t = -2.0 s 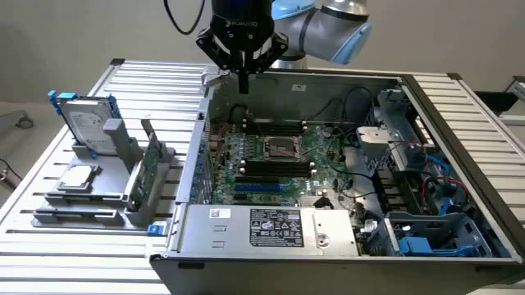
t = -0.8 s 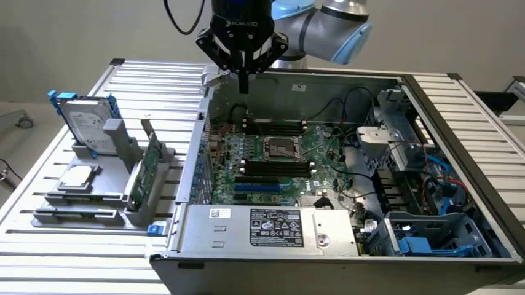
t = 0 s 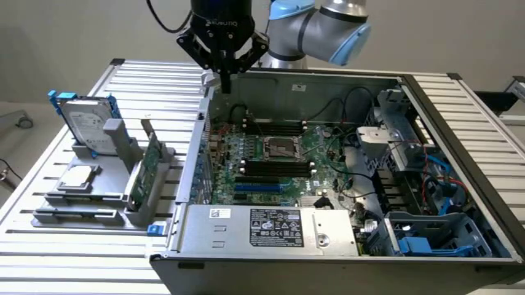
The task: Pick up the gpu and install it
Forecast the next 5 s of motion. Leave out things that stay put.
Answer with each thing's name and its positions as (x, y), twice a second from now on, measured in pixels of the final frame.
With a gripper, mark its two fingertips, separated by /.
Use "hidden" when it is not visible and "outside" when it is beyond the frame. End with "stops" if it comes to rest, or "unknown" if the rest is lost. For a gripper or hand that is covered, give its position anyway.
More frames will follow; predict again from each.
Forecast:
gripper: (227, 90)/(227, 90) (212, 90)/(211, 90) (196, 90)/(195, 90) (180, 89)/(180, 89) (166, 89)/(166, 89) (152, 89)/(152, 89) (138, 88)/(138, 88) (130, 88)/(130, 88) (130, 91)/(130, 91) stops

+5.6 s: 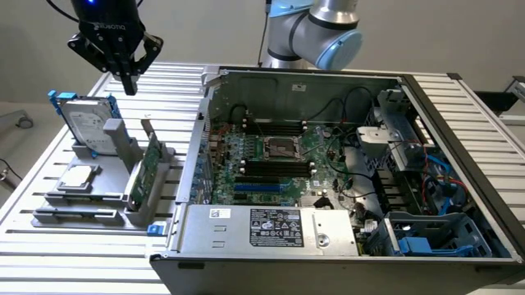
gripper: (132, 93)/(132, 93) (132, 93)/(131, 93) (138, 95)/(125, 95) (137, 100)/(124, 100) (135, 109)/(122, 108) (133, 117)/(120, 116) (132, 125)/(119, 125) (132, 131)/(119, 131) (134, 135)/(121, 135) (136, 139)/(123, 139) (136, 144)/(123, 144)

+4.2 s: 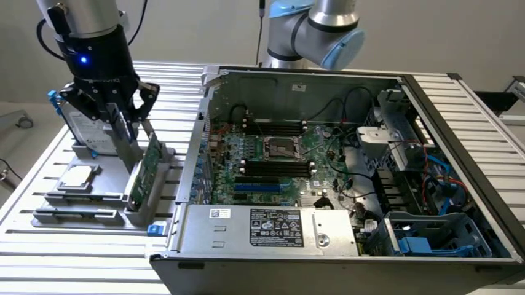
gripper: (135, 137)/(122, 137) (136, 141)/(123, 141) (136, 145)/(123, 145) (139, 149)/(122, 149) (140, 152)/(123, 153) (142, 156)/(125, 156) (142, 159)/(126, 160) (143, 162)/(127, 163) (143, 166)/(127, 166) (145, 169)/(129, 169) (146, 171)/(131, 172)

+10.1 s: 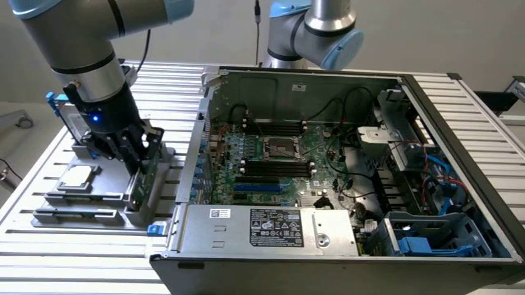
green graphics card: (144, 171) (144, 170) (144, 168) (144, 166) (142, 160) (140, 154) (139, 149) (137, 143) (139, 137) (148, 130) (156, 123)
gripper: (145, 171)/(137, 171) (146, 170)/(137, 170) (146, 167)/(137, 168) (145, 164)/(136, 164) (143, 159)/(135, 159) (141, 153)/(132, 153) (138, 145)/(129, 146) (138, 137)/(128, 137) (142, 128)/(132, 128) (151, 120)/(140, 120) (160, 111)/(149, 111)

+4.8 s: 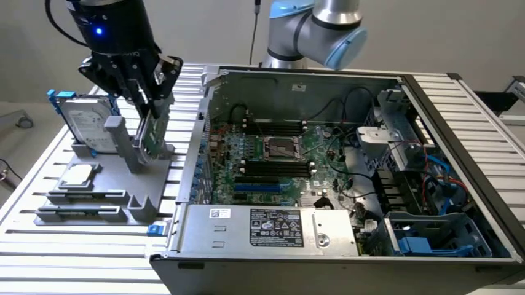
green graphics card: (153, 125) (160, 119) (170, 114) (184, 111) (198, 109) (212, 106) (227, 107) (244, 111) (260, 117) (275, 122) (289, 127)
gripper: (156, 115)/(146, 115) (165, 105)/(154, 104) (174, 94)/(163, 94) (187, 84)/(175, 84) (202, 82)/(191, 82) (218, 86)/(207, 85) (234, 91)/(223, 91) (249, 97)/(238, 96) (264, 102)/(253, 102) (278, 107)/(268, 107) (292, 112)/(282, 112)

